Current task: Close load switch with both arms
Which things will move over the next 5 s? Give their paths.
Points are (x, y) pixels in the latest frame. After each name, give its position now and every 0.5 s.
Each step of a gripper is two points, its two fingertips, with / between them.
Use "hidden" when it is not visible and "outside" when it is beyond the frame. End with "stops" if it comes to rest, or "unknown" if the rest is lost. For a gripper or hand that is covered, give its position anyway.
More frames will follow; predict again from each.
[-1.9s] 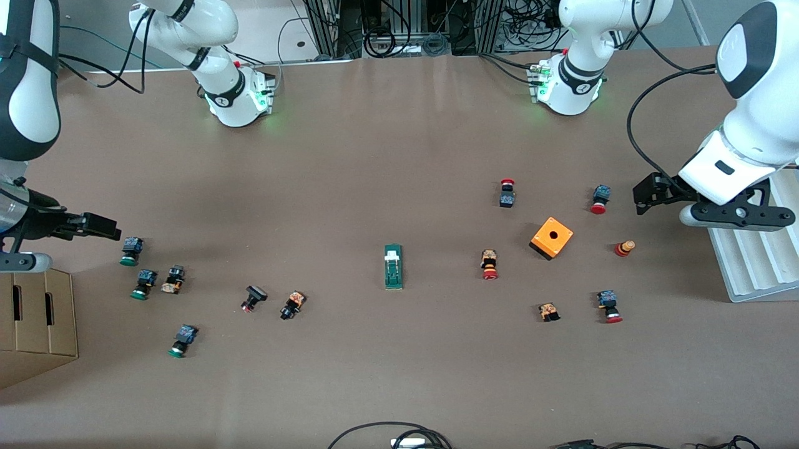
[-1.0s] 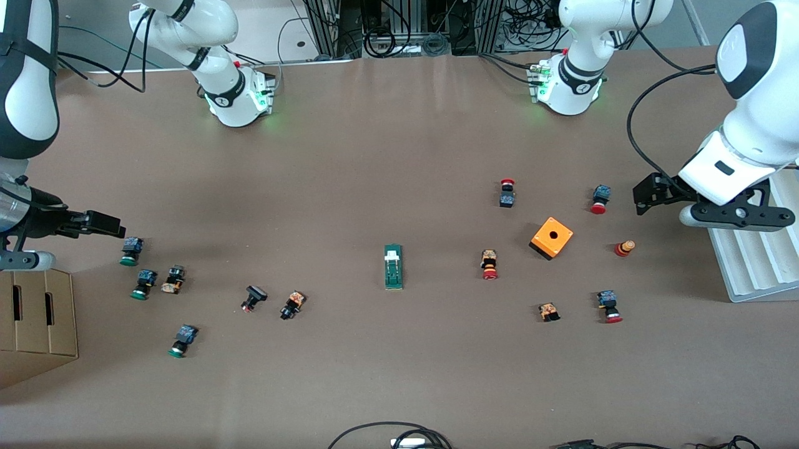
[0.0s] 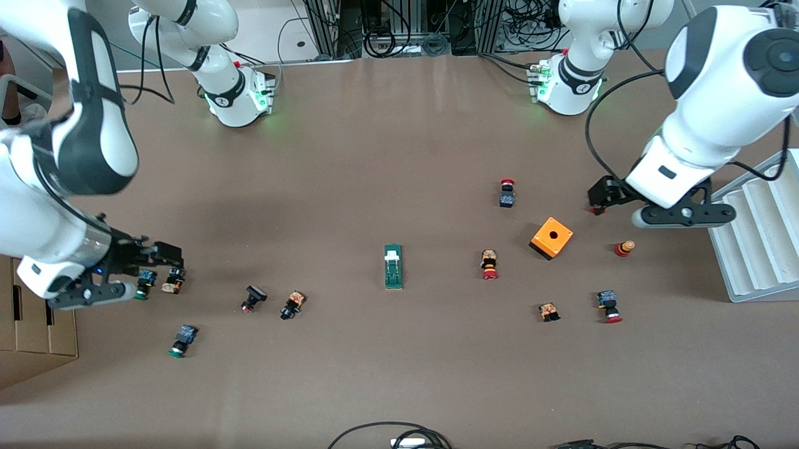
robot's left gripper: (596, 212)/(645, 210) (512, 214)/(557, 206) (442, 225)/(484, 216) (399, 223)/(438, 212) (380, 227)/(416, 216) (372, 232)/(406, 223) (366, 233)/(399, 227) stops
robot's right gripper: (140, 273)/(181, 266) (150, 287)/(190, 280) (153, 291)/(192, 284) (170, 291)/(208, 283) (170, 296)/(208, 284) (192, 300)/(231, 282) (192, 301)/(231, 282) (195, 302)/(232, 280) (198, 303)/(235, 279) (212, 310)/(247, 283) (232, 310)/(265, 280)

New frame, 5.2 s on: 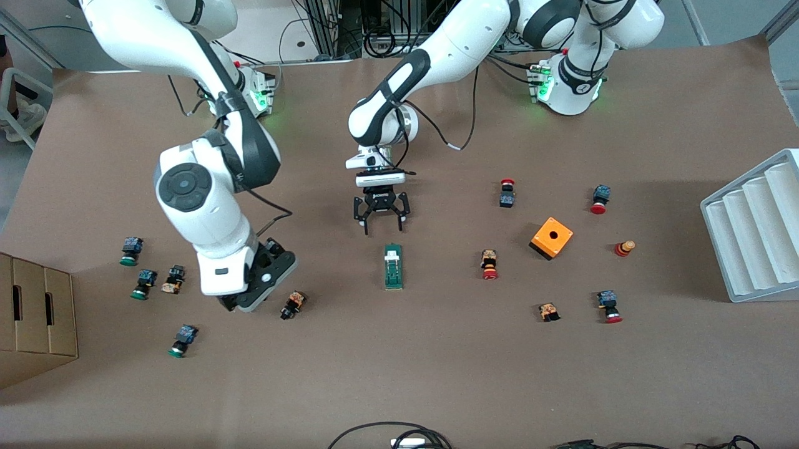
robot's right gripper: (246, 304)/(277, 274) (271, 291)/(298, 260) (286, 289)/(309, 257) (289, 289)/(310, 257) (314, 284)/(331, 253) (338, 279)/(351, 248) (350, 273)/(362, 243) (362, 268)/(372, 239) (369, 270)/(378, 242) (372, 274)/(382, 245) (374, 274)/(383, 246)

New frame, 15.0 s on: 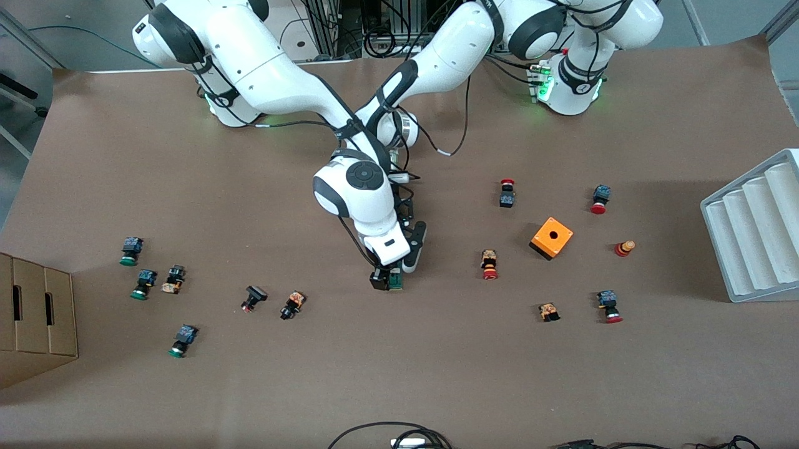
robot's right gripper: (386, 288)/(393, 268) (385, 290)/(392, 270) (383, 294)/(391, 274) (384, 296)/(392, 276) (384, 298)/(392, 278) (384, 300)/(392, 281) (384, 303)/(392, 283) stops

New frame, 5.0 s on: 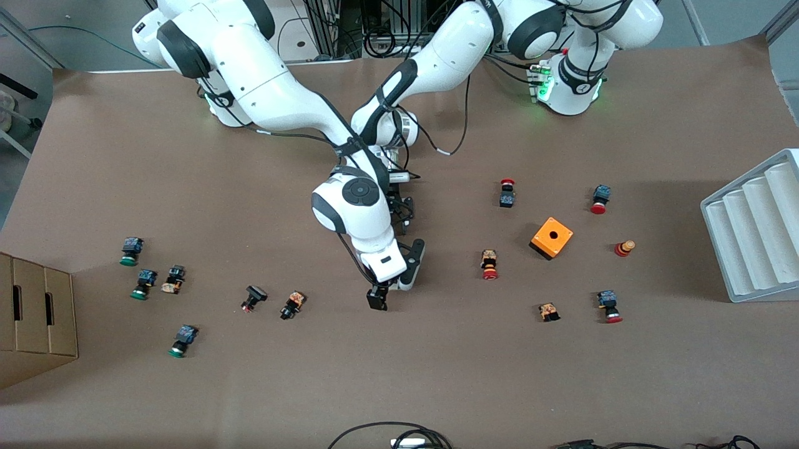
robot's right gripper: (384, 308)/(393, 284) (388, 309)/(403, 279) (371, 312)/(390, 281) (339, 320)/(368, 289) (302, 324)/(334, 294) (265, 330)/(302, 301) (257, 323)/(296, 298) (230, 318)/(270, 300) (193, 309)/(233, 295) (169, 298)/(211, 284) (99, 285)/(145, 277)

